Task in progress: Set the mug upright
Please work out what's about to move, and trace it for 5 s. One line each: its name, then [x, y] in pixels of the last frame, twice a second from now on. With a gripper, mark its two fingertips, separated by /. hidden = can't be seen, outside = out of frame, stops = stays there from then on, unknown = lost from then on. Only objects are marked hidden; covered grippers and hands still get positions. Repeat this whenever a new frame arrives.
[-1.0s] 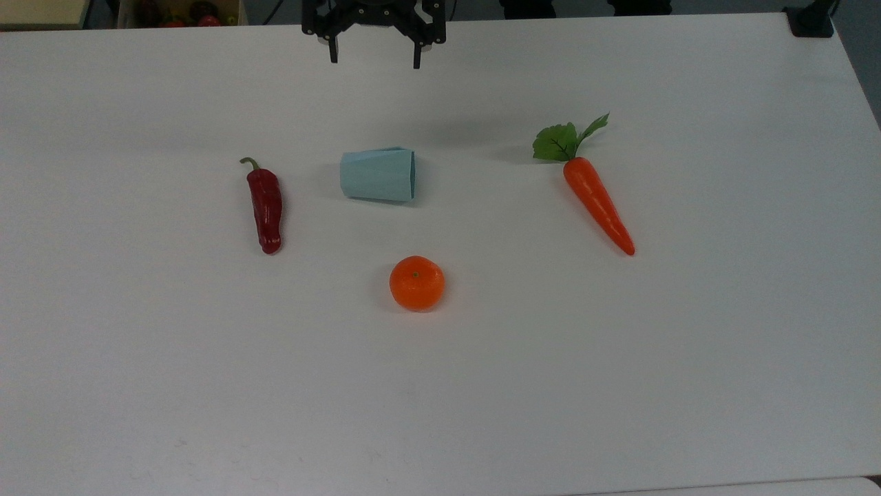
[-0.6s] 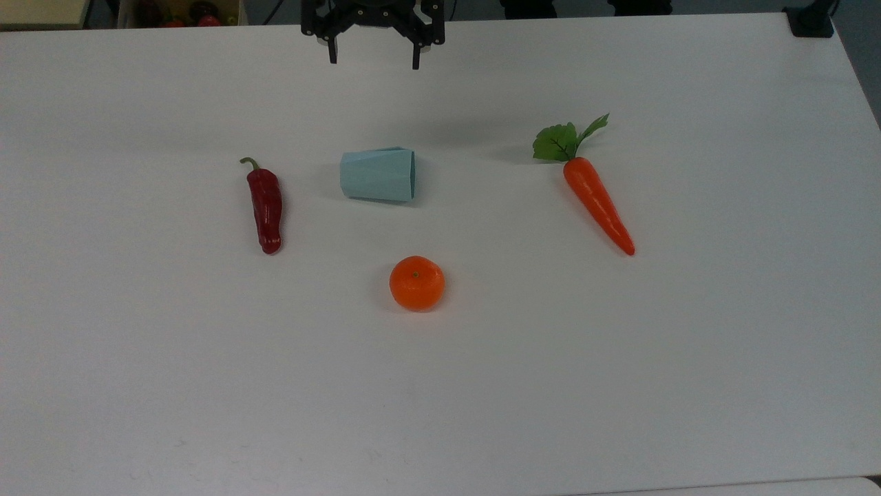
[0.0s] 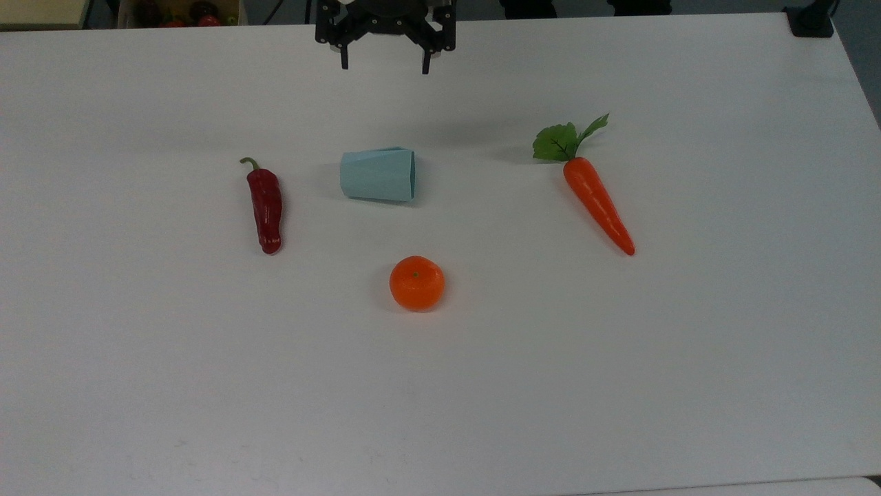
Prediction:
light blue hexagonal mug: [379, 175] [379, 175] [379, 175] [379, 175] [375, 164] [379, 155] [433, 180] [439, 180] [432, 179] stops
black two-finger gripper: [346, 69]/[425, 73] [379, 103]/[445, 114] [377, 135]/[426, 157] [361, 150]/[396, 172] [352, 152]/[368, 162] [352, 147]/[360, 151] [403, 183]/[411, 181] [409, 195]/[421, 189] [390, 189]/[424, 181] [342, 152]/[416, 144] [297, 72]/[381, 76]

